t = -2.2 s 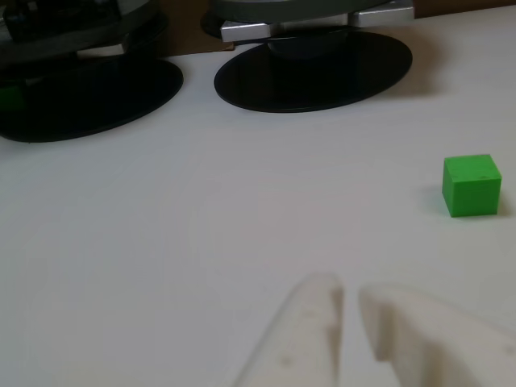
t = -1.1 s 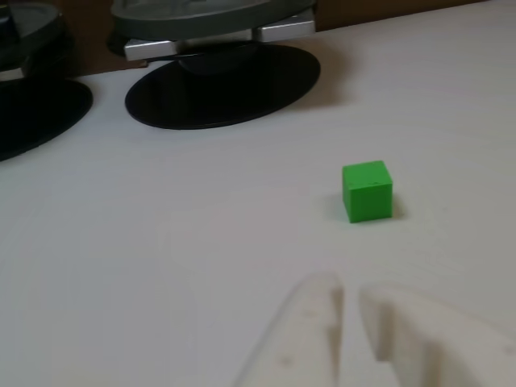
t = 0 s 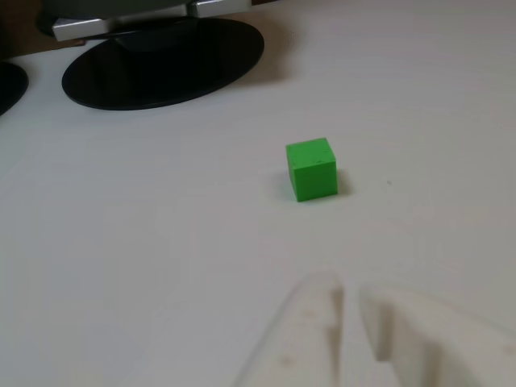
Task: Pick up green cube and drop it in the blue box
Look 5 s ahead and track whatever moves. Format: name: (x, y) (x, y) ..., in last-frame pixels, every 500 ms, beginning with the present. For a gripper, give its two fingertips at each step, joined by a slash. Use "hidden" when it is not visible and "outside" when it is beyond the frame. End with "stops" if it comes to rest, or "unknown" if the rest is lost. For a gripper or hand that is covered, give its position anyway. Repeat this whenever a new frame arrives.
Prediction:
green cube: (311, 169) (310, 180) (308, 185) (306, 174) (297, 108) (298, 70) (343, 143) (388, 215) (414, 259) (412, 259) (404, 260)
white robot gripper: (331, 277)/(368, 289) (331, 277)/(368, 289) (331, 277)/(368, 289) (331, 277)/(368, 289) (331, 277)/(368, 289) (331, 277)/(368, 289) (331, 277)/(368, 289) (331, 277)/(368, 289) (331, 277)/(374, 287) (331, 277)/(404, 286) (331, 277)/(455, 286)

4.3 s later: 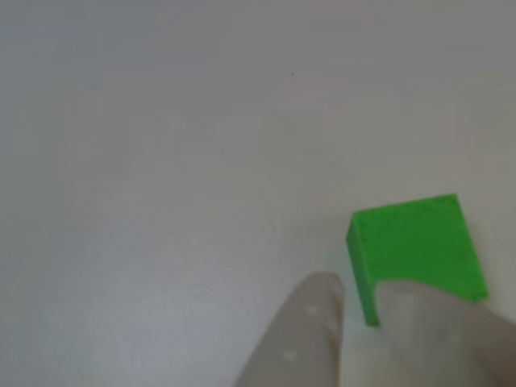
green cube: (414, 259) (407, 259) (400, 260) (409, 228) (446, 206) (485, 363) (481, 325) (488, 301) (482, 302) (457, 302) (448, 300)
white robot gripper: (331, 277)/(384, 285) (331, 277)/(435, 286) (331, 277)/(485, 286) (331, 277)/(514, 288) (331, 277)/(514, 290) (331, 277)/(514, 290) (331, 277)/(514, 290) (331, 277)/(514, 290) (331, 277)/(514, 289) (331, 277)/(514, 282) (331, 277)/(514, 280)

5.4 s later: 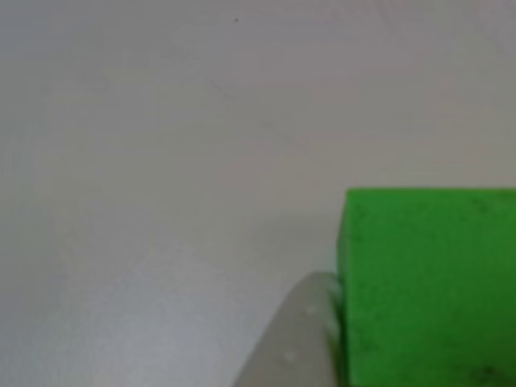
green cube: (447, 300) (447, 300) (447, 300) (447, 300) (447, 300) (447, 300) (447, 300) (447, 299) (447, 299) (447, 299) (416, 333)

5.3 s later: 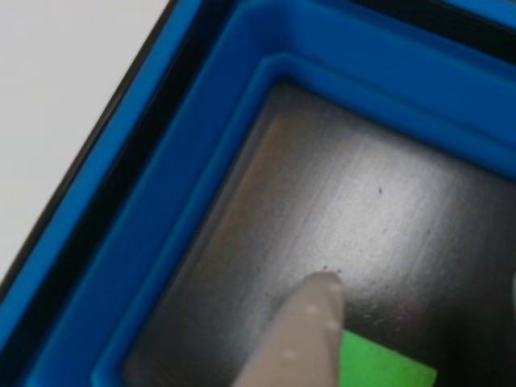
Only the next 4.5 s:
green cube: (369, 382) (366, 385) hidden (329, 307) (360, 220) (419, 131) (471, 90) hidden hidden hidden
white robot gripper: (331, 277)/(514, 278) (331, 277)/(514, 278) (331, 277)/(489, 277) (331, 277)/(413, 282) (331, 277)/(406, 283) (331, 277)/(403, 284) stops

